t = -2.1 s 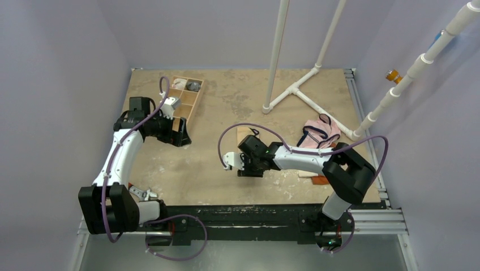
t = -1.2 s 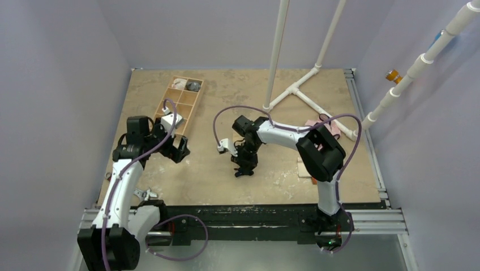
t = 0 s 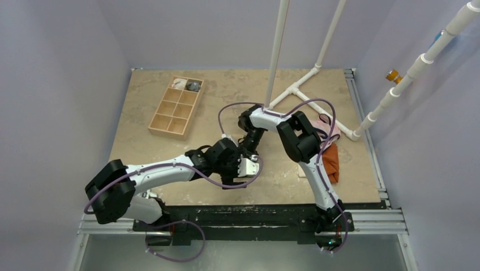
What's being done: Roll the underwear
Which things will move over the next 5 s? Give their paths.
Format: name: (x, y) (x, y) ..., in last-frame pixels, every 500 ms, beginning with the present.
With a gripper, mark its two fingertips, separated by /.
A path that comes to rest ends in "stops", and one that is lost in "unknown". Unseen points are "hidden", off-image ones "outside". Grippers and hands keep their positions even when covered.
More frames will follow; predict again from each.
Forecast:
beige underwear with dark trim: (244, 155) (245, 156) (246, 156) (247, 156) (249, 156) (248, 156) (244, 156) (240, 154) (233, 154) hidden hidden
robot's left gripper: (239, 164)/(239, 185) (243, 166)/(245, 184) (246, 168)/(248, 182) (247, 173)/(249, 180) (249, 177)/(249, 178) (244, 176)/(244, 177) (241, 171)/(241, 171) (238, 166)/(238, 166) (236, 166)/(236, 165) (236, 166)/(236, 165) (233, 164)/(237, 161)
robot's right gripper: (247, 175)/(247, 175) (252, 178)/(252, 178) (253, 177)/(253, 177) (253, 177)/(253, 177) (252, 175)/(252, 174) (260, 159)/(260, 157) (267, 154)/(269, 151) (256, 161)/(258, 154) (244, 168)/(243, 159) (241, 165)/(240, 161) (241, 171)/(241, 171)

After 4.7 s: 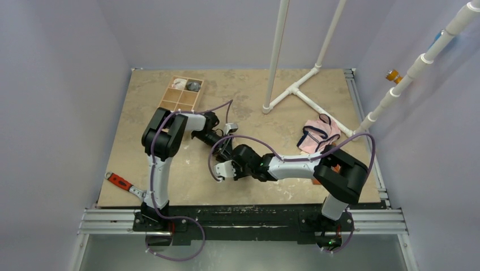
robot's left gripper: (235, 166)/(237, 164) (233, 160)/(239, 157) (231, 162)/(239, 160) (215, 156)/(227, 160) (190, 153)/(203, 161) (174, 152)/(189, 165) (219, 161)/(221, 181) (238, 167)/(237, 187) (246, 168)/(245, 186) (248, 174)/(247, 186) (251, 177)/(251, 177)
robot's right gripper: (241, 165)/(240, 165) (242, 175)/(242, 175) (239, 178)/(239, 178) (237, 178)/(237, 177) (237, 177)/(237, 177) (237, 175)/(237, 175) (238, 176)/(238, 176) (250, 181)/(250, 181) (255, 181)/(255, 181) (256, 181)/(256, 181) (258, 179)/(258, 179)

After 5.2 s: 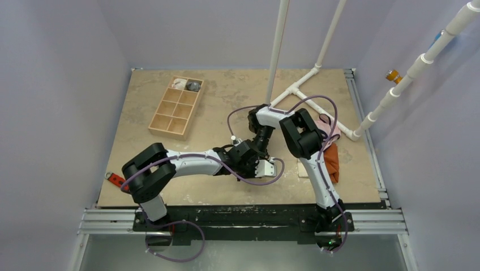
beige underwear with dark trim: hidden hidden (256, 165) (253, 163) (251, 162) (251, 162) hidden hidden hidden (243, 165) (242, 166)
robot's left gripper: (252, 176)/(252, 177) (253, 175)/(253, 175) (252, 174)/(252, 174) (250, 170)/(250, 171) (249, 169)/(249, 169) (248, 170)/(248, 170) (248, 170)/(248, 170) (242, 167)/(247, 166) (236, 162)/(242, 164) (219, 158)/(226, 162) (202, 154)/(210, 159)
robot's right gripper: (259, 178)/(259, 177) (263, 168)/(264, 166) (276, 158)/(276, 155) (281, 144)/(283, 140) (271, 153)/(274, 145) (257, 167)/(257, 157) (254, 169)/(254, 166) (252, 171)/(252, 171) (249, 176)/(249, 175) stops

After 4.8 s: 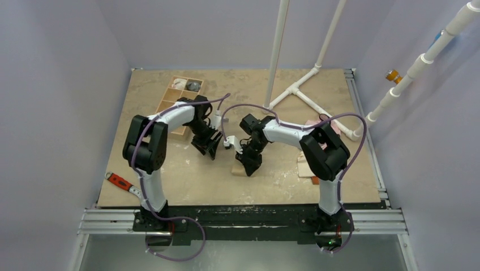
beige underwear with dark trim: (242, 166) (242, 166) (242, 169) (241, 170) hidden hidden hidden (258, 169) stops
robot's left gripper: (207, 155)/(215, 159) (198, 157)/(207, 166) (215, 160)/(221, 174) (238, 169)/(239, 184) (244, 169)/(245, 184) (247, 175)/(247, 180) (251, 175)/(251, 177) (256, 173)/(257, 174) stops
robot's right gripper: (248, 174)/(248, 174) (247, 174)/(247, 174) (247, 177)/(247, 176) (248, 179)/(248, 179) (251, 180)/(251, 180) (253, 179)/(253, 179) (257, 178)/(258, 177) (264, 174)/(265, 173) (274, 167)/(275, 165) (280, 150)/(282, 147) (287, 143)/(291, 138)

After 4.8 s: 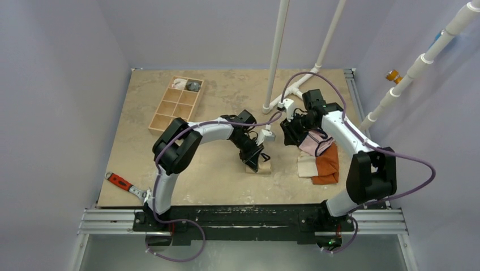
robot's left gripper: (257, 170)/(257, 171) (254, 172)/(254, 172) (252, 174)/(253, 174) (252, 174)/(253, 174) (250, 174)/(252, 174) (244, 171)/(249, 170) (234, 159)/(240, 158) (210, 150)/(217, 152) (210, 156)/(215, 165) (243, 166)/(244, 179) (247, 169)/(248, 182)
robot's right gripper: (285, 143)/(288, 139) (278, 153)/(281, 147) (260, 170)/(261, 161) (256, 176)/(256, 169) (256, 174)/(256, 173) (256, 176)/(256, 176) (255, 178)/(255, 177) (255, 176)/(255, 175) (254, 174)/(254, 174) (255, 177)/(255, 177) (256, 178)/(256, 178)

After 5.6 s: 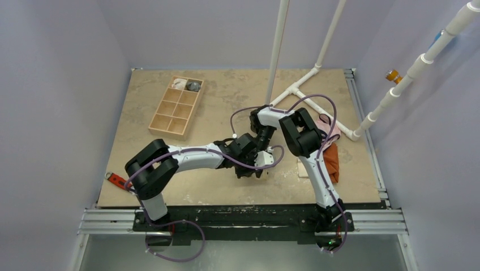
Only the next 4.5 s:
robot's left gripper: (250, 175)/(250, 176) (257, 172)/(257, 173) (260, 170)/(260, 172) (260, 169)/(260, 171) (260, 167)/(260, 168) (261, 167)/(261, 167) (259, 170)/(260, 170) stops
robot's right gripper: (257, 177)/(258, 177) (264, 172)/(265, 170) (270, 167)/(271, 164) (279, 156)/(281, 153) (286, 146)/(289, 142) (284, 156)/(287, 149) (271, 166)/(273, 156) (264, 175)/(265, 164) (264, 176)/(265, 165) (264, 174)/(264, 168)

